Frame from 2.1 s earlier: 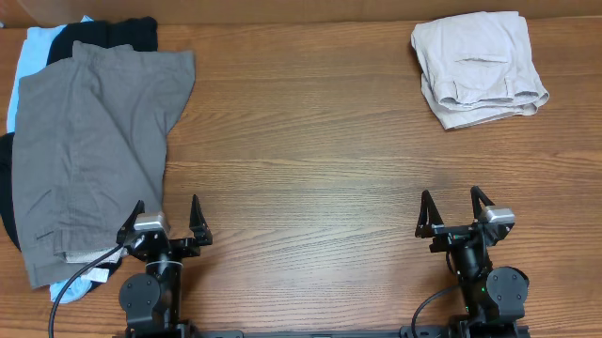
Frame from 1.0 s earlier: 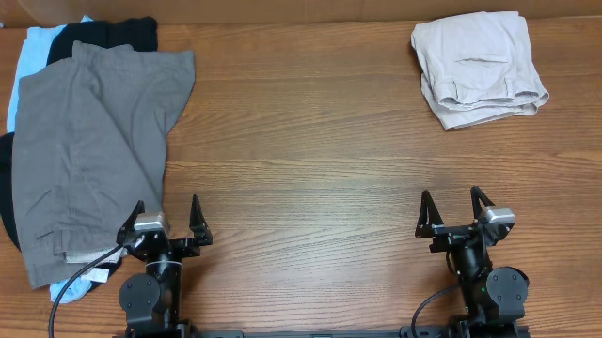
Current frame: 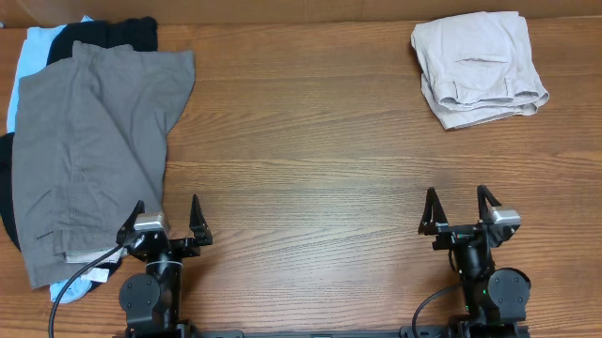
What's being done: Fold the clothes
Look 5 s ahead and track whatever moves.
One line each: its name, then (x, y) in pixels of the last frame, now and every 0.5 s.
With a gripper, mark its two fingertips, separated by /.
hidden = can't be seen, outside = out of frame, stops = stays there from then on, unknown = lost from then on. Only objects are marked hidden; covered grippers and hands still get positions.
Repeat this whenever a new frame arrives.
grey shorts: (94, 150) (94, 150) (94, 150) (94, 150) (95, 148) (96, 146) (97, 146) (97, 146) (127, 131) (212, 130) (281, 154)
robot's left gripper: (144, 204)/(194, 198) (151, 201)/(201, 198) (141, 194)/(195, 193) (139, 162)/(194, 161) (150, 139)/(200, 136) (68, 173)/(116, 151) (49, 208)/(79, 180) (75, 190)/(75, 189) (183, 112)/(183, 112) (349, 140)/(350, 140) (400, 181)/(407, 187)
robot's right gripper: (431, 189)/(479, 187) (430, 188)/(478, 181) (437, 187)/(489, 178) (447, 172)/(502, 166) (405, 150)/(448, 148) (386, 145)/(423, 142) (385, 147)/(422, 144) (388, 147)/(420, 144) (394, 144)/(422, 142) (467, 126)/(499, 135) (510, 126)/(542, 142)

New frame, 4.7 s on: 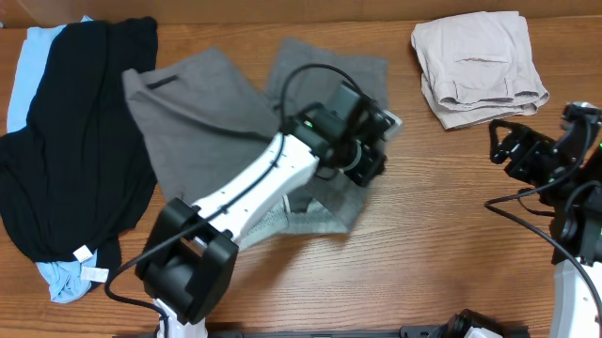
grey shorts: (268, 143) (289, 161) (293, 164) (293, 164) (293, 164) (293, 164) (293, 163) (297, 165) (309, 175) stops
robot's left gripper: (382, 168)/(382, 168) (385, 148)/(419, 175) (246, 139)/(292, 141) (230, 186)/(275, 189) (216, 237)/(264, 232) (215, 250)/(260, 244) (214, 263)/(251, 256) (230, 263)/(231, 263) (225, 263)/(225, 263) (215, 253)/(238, 249) (214, 171)/(255, 171)
robot's right gripper: (492, 125)/(525, 138) (510, 126)/(542, 143) (441, 179)/(466, 191) (411, 205)/(436, 220) (400, 218)/(425, 233) (387, 225)/(415, 242) (386, 232)/(406, 247) (388, 253)/(388, 253) (404, 260)/(413, 266) (398, 237)/(412, 247) (400, 154)/(432, 168)

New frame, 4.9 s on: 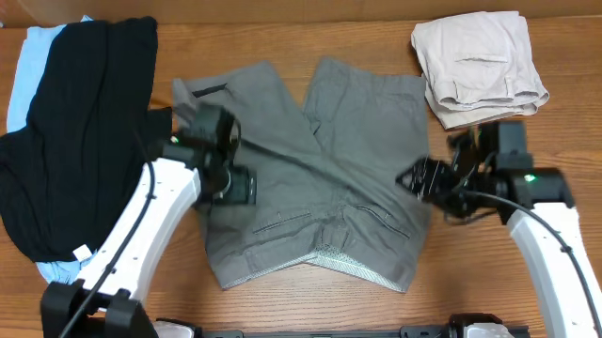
grey shorts: (309, 176) (309, 176) (309, 176) (309, 176) (309, 175) (305, 173) (300, 170) (299, 169) (299, 169) (296, 162) (285, 142)
robot's left gripper: (214, 191)/(252, 190) (208, 114)/(256, 118) (222, 111)/(267, 115) (231, 121)/(272, 125) (232, 116)/(273, 121) (234, 108)/(275, 114) (237, 98)/(277, 106) (260, 58)/(299, 71) (303, 88)/(333, 105) (299, 85)/(299, 85) (224, 23)/(247, 25)
robot's right gripper: (397, 175)/(426, 190) (387, 124)/(421, 133) (367, 139)/(401, 146) (373, 149)/(409, 154) (380, 144)/(417, 149) (371, 133)/(407, 135) (346, 134)/(383, 134) (381, 92)/(421, 101) (382, 95)/(421, 104) (382, 98)/(421, 108) (375, 114)/(414, 124)

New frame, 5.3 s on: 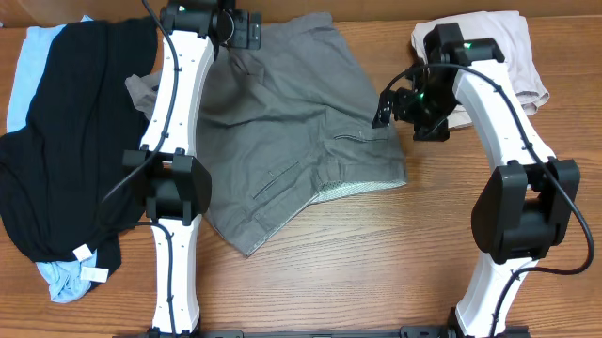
grey shorts: (274, 128) (274, 128) (286, 128) (320, 133) (328, 134) (328, 134) (328, 134) (328, 134) (329, 169) (329, 186) (329, 186)
robot's left gripper: (211, 30)/(255, 32) (192, 18)/(244, 22) (190, 25)/(243, 28) (190, 26)/(243, 32) (189, 28)/(242, 34) (189, 26)/(242, 32) (189, 26)/(242, 32) (190, 30)/(242, 36) (188, 36)/(241, 43) (194, 30)/(246, 38) (251, 45)/(291, 62)
robot's right gripper: (374, 128)/(414, 138) (376, 176)/(407, 185) (416, 170)/(420, 171) (458, 150)/(476, 160) (394, 146)/(423, 152) (319, 224)/(356, 222) (316, 242)/(353, 239) (320, 250)/(340, 248) (369, 288)/(369, 288) (335, 276)/(381, 286) (345, 226)/(389, 241)

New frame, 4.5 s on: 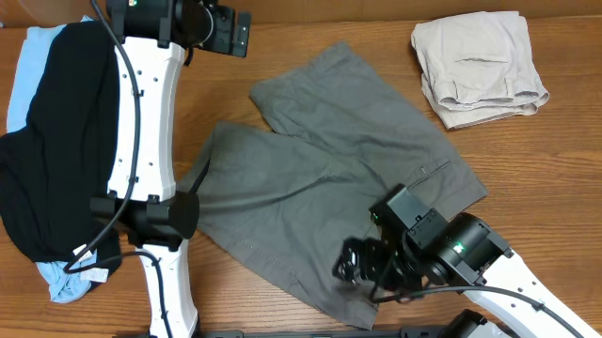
grey shorts: (329, 186) (329, 186) (329, 186) (329, 186) (329, 186) (329, 186) (329, 186) (325, 184) (311, 179) (293, 173) (276, 168)
robot's left gripper: (194, 30)/(246, 38) (251, 45)/(291, 62) (280, 79)/(312, 101) (285, 92)/(315, 113) (315, 100)/(339, 124) (319, 105)/(341, 132) (318, 102)/(342, 128) (296, 92)/(327, 111) (225, 96)/(261, 103) (204, 115)/(243, 117) (194, 61)/(238, 62)
robot's right gripper: (335, 276)/(381, 286) (345, 226)/(389, 241) (358, 218)/(402, 234) (355, 216)/(400, 231) (354, 217)/(399, 232) (353, 216)/(398, 230) (354, 215)/(399, 229) (354, 214)/(399, 228) (351, 197)/(395, 212) (370, 167)/(409, 184) (374, 176)/(375, 176)

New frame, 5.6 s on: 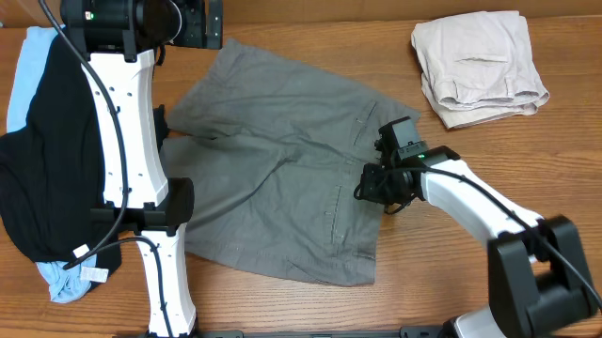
grey shorts: (276, 168) (279, 158) (305, 147) stops
robot's left gripper: (165, 26)/(220, 29) (166, 23)/(220, 26) (174, 35)/(225, 38) (155, 37)/(212, 39) (114, 58)/(185, 57) (159, 156)/(213, 146) (193, 205)/(222, 194) (196, 202)/(216, 194) (200, 199)/(216, 192) (196, 190)/(200, 188) (162, 153)/(184, 144)
robot's right gripper: (364, 194)/(365, 194) (372, 177)/(372, 177) (382, 150)/(400, 155) (394, 111)/(439, 122) (409, 161)/(456, 167) (403, 189)/(443, 210) (404, 201)/(441, 229) (397, 196)/(433, 223) (396, 196)/(432, 222) stops

